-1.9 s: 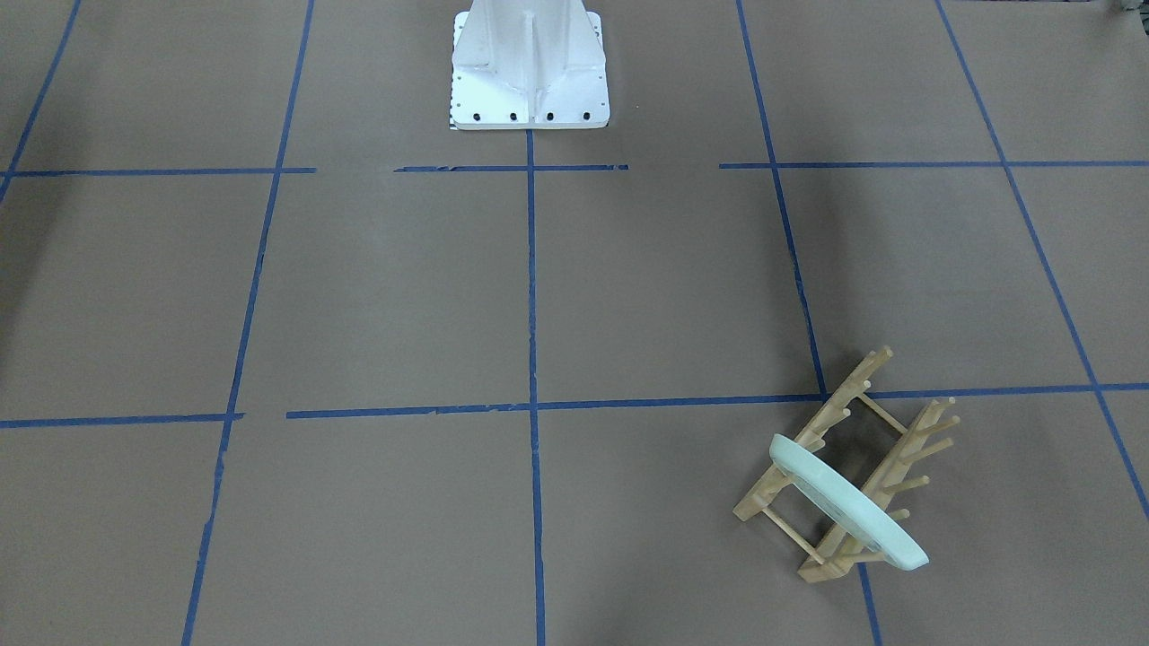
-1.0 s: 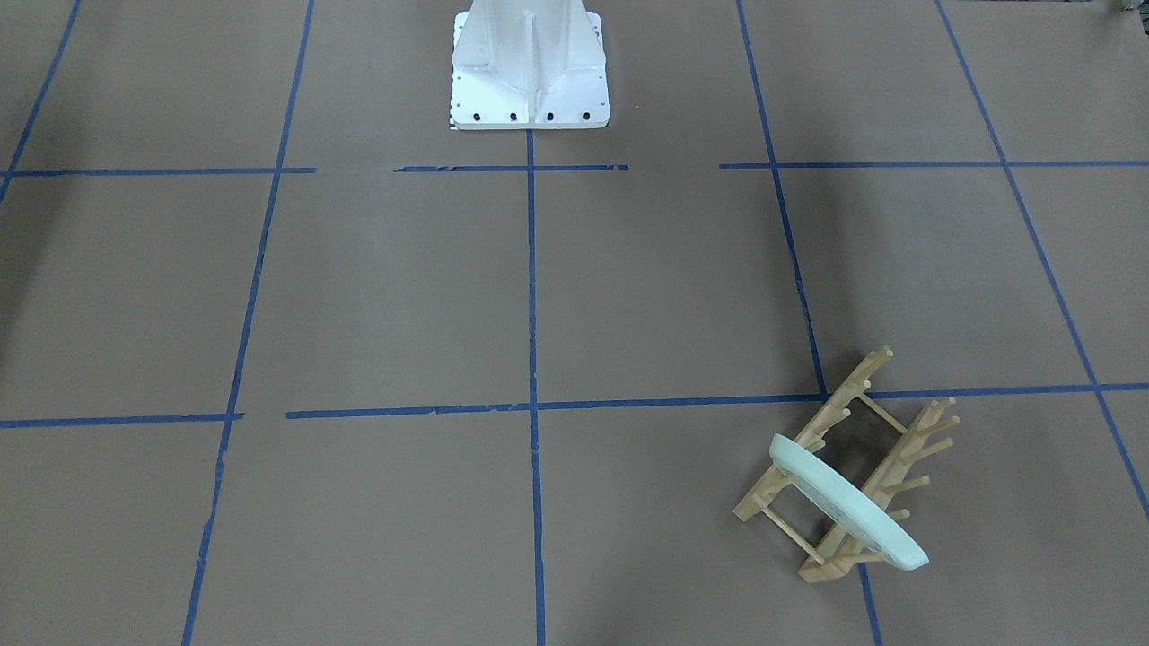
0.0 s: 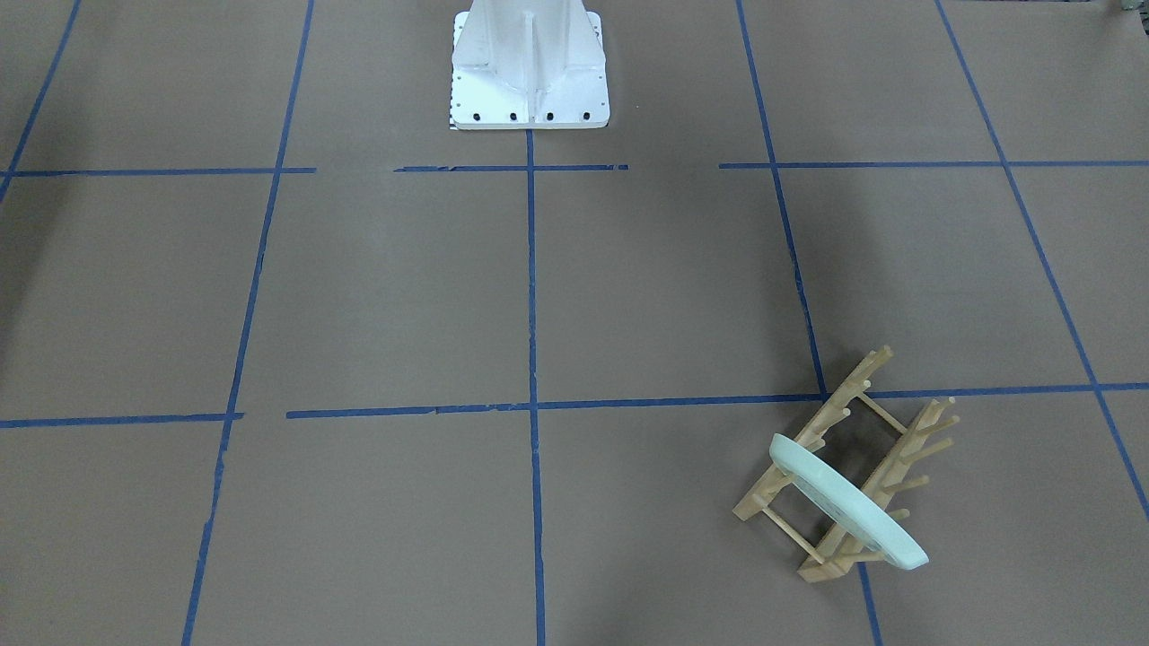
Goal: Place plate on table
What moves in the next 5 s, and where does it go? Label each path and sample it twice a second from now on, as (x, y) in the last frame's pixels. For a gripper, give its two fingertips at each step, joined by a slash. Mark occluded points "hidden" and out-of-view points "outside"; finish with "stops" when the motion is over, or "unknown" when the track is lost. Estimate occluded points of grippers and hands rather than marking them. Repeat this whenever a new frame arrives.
pale green plate: (847, 501) (847, 501) (847, 501) (847, 501) (847, 501) (848, 501) (856, 509) (864, 517) (872, 503) (816, 427) (739, 331)
robot's left gripper: outside (996, 403)/(974, 415) (889, 451)/(887, 471) (879, 489)/(874, 510) (878, 506)/(874, 521) (881, 514)/(874, 525) (876, 518)/(870, 526) (870, 524)/(869, 524) (876, 504)/(876, 504) (862, 394)/(862, 394) (659, 315)/(658, 316)

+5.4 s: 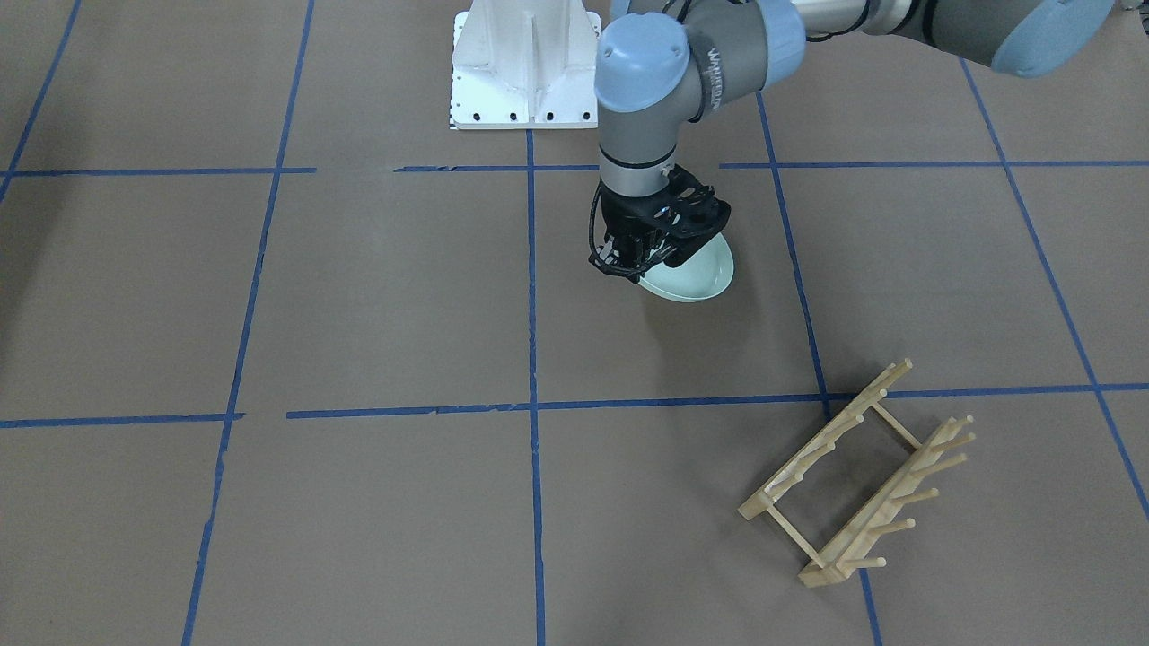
pale green plate: (682, 262) (666, 246) stops
robot's left gripper: (634, 280)/(633, 281) (619, 278)/(616, 280) (682, 294)/(628, 326) (962, 338)/(880, 360) outside outside outside outside outside outside outside

